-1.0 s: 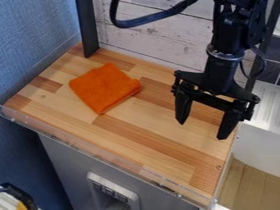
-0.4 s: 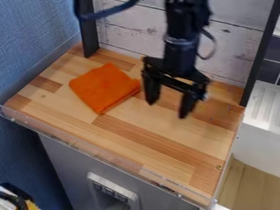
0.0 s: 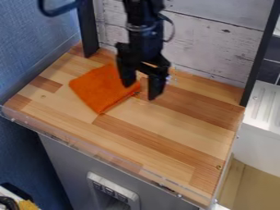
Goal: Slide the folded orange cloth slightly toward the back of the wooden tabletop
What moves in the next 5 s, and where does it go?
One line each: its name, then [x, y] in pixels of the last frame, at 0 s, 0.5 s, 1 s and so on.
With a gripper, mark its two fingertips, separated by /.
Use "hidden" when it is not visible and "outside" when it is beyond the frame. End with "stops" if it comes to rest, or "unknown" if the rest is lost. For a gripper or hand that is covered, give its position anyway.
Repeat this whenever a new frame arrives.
folded orange cloth: [105, 88] [105, 88] [105, 88] [105, 88] [105, 88] [105, 88] [105, 89] [105, 88] [104, 87] [102, 84] [101, 78]
black robot gripper: [127, 86]/[151, 100] [105, 81]/[125, 93] [95, 75]/[112, 87] [96, 73]/[108, 81] [103, 74]/[107, 76] [107, 85]/[110, 88] [108, 94]/[112, 96] [108, 93]/[112, 95] [107, 90]/[111, 93] [105, 87]/[109, 88] [104, 81]/[108, 82]

